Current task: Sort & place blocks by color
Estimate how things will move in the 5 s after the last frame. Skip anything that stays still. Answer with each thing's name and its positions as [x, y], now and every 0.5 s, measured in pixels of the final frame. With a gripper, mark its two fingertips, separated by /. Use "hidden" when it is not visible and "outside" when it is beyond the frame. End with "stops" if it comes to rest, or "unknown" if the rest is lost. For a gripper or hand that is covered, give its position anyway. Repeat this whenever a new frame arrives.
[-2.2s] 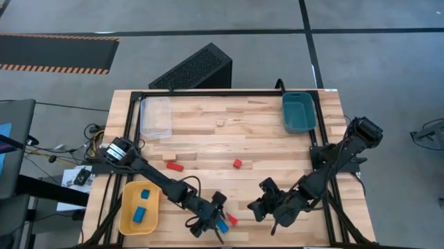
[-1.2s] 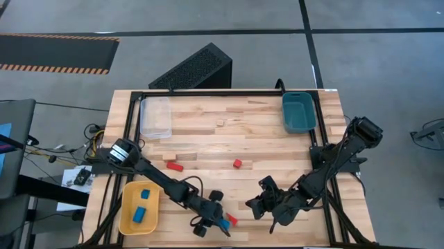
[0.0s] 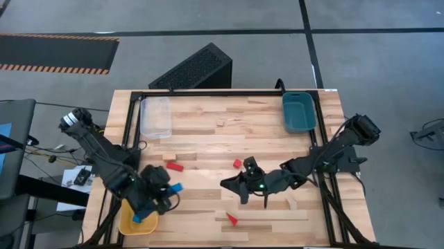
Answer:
blue cylinder block: [173, 190] [139, 207] [143, 203] stops
robot's left gripper: [171, 188]/[174, 193] [136, 205]/[138, 210] [143, 201]/[146, 206] [142, 198]/[146, 205] [146, 197]/[152, 203] [183, 178]/[189, 183] [201, 149]/[205, 156] [208, 130]/[209, 139] [232, 130]/[231, 138] [238, 131]/[238, 140] [243, 150]/[241, 158]
robot's right gripper: [221, 184]/[222, 182] [218, 179]/[219, 177] [219, 180]/[220, 178] [219, 181]/[220, 179] [219, 181]/[219, 179] [243, 161]/[245, 158] [266, 152]/[269, 149] [260, 144]/[263, 143] [261, 132]/[264, 131] [269, 119]/[274, 116] [268, 130]/[276, 125]

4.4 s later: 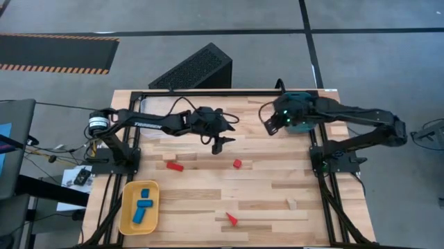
red cube block: [237, 164] [237, 164] [237, 164] [237, 161] [223, 145] [185, 113] hidden [158, 129] [158, 129] [158, 129] hidden
robot's left gripper: [235, 131]/[235, 139] [242, 147]/[241, 155] [241, 157]/[239, 165] [238, 156]/[237, 163] [232, 147]/[233, 152] [183, 112]/[187, 116] [159, 120]/[163, 123] [154, 122]/[161, 125] [168, 116]/[175, 120] [195, 119]/[198, 127] [211, 151]/[210, 162]
robot's right gripper: [268, 120]/[271, 118] [269, 128]/[277, 123] [265, 143]/[273, 137] [266, 150]/[274, 143] [266, 150]/[274, 143] [264, 144]/[271, 138] [262, 146]/[269, 139] [257, 142]/[265, 135] [246, 163]/[253, 156] [234, 177]/[242, 173] [238, 202]/[245, 196]

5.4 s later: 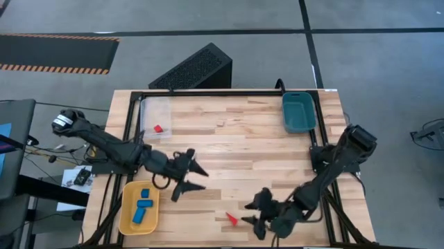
red triangular block: [232, 219] [232, 219] [228, 219] [225, 219] [223, 220] [220, 221] [220, 220] [219, 218] [220, 209] [221, 198] [221, 187]
robot's left gripper: [209, 176]/[206, 187] [212, 184]/[210, 196] [216, 191]/[212, 202] [218, 190]/[215, 201] [219, 187]/[216, 198] [217, 189]/[214, 200] [214, 192]/[212, 203] [214, 192]/[211, 203] [214, 193]/[213, 203] [217, 188]/[219, 192] [220, 186]/[220, 187]
robot's right gripper: [242, 221]/[245, 209] [226, 228]/[230, 216] [232, 227]/[238, 216] [232, 226]/[237, 215] [226, 229]/[229, 216] [223, 233]/[227, 217] [220, 223]/[224, 211] [221, 219]/[223, 213] [228, 205]/[230, 198] [223, 195]/[225, 188] [222, 191]/[224, 184]

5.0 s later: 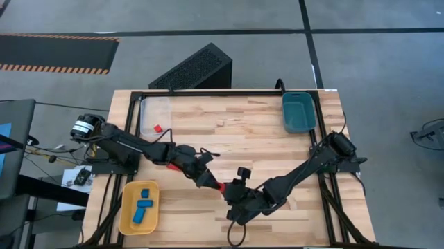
red triangular block: [221, 187] [221, 168] [178, 118] hidden hidden hidden [156, 120] [156, 120] [156, 120] hidden hidden
robot's left gripper: [220, 186]/[220, 187] [221, 168]/[221, 168] [178, 119]/[179, 120] [156, 109]/[157, 109] [154, 116]/[156, 117] [154, 120]/[162, 122] [152, 116]/[157, 119] [150, 123]/[154, 127] [154, 119]/[158, 125] [162, 122]/[166, 128] [164, 125]/[167, 132]
robot's right gripper: [222, 191]/[224, 184] [225, 183]/[233, 172] [226, 176]/[236, 167] [219, 173]/[229, 166] [218, 178]/[228, 172] [211, 182]/[220, 174] [185, 179]/[190, 167] [176, 178]/[180, 166] [178, 172]/[181, 161] [180, 175]/[183, 164] [182, 172]/[183, 168]

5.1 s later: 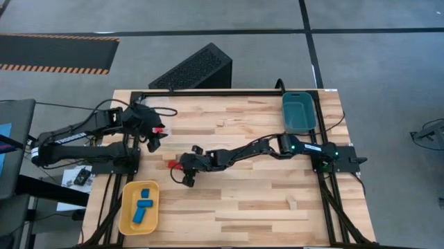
red cylinder block: [176, 165] [194, 156] [197, 155] [200, 154] [196, 148] [181, 136] [166, 124] [158, 118] [160, 121] hidden hidden
robot's left gripper: [165, 127]/[168, 134] [179, 133]/[179, 141] [198, 144]/[195, 153] [206, 148]/[204, 157] [207, 148]/[206, 154] [200, 137]/[201, 142] [164, 110]/[168, 112] [159, 109]/[164, 110] [158, 112]/[166, 114] [172, 121]/[177, 125] [177, 141]/[181, 148]
robot's right gripper: [182, 171]/[184, 167] [198, 162]/[200, 157] [209, 155]/[211, 150] [210, 160]/[212, 154] [210, 158]/[212, 153] [212, 152]/[219, 143] [226, 140]/[236, 131] [226, 142]/[234, 133] [222, 131]/[228, 121] [202, 135]/[206, 126] [220, 134]/[225, 125]

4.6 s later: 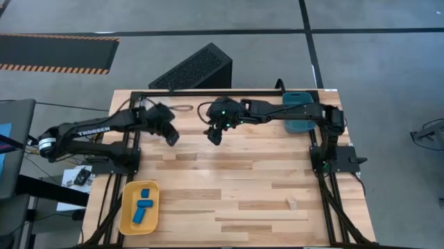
robot's left gripper: [174, 127]/[178, 132] [178, 144]/[181, 151] [175, 151]/[176, 158] [177, 152]/[179, 159] [173, 151]/[174, 159] [167, 150]/[169, 157] [183, 146]/[186, 153] [180, 148]/[180, 156] [176, 151]/[176, 159] [176, 150]/[175, 161] [179, 154]/[180, 159]
robot's right gripper: [203, 134]/[208, 125] [223, 135]/[229, 126] [221, 144]/[226, 135] [221, 142]/[226, 133] [222, 144]/[226, 135] [222, 144]/[226, 135] stops

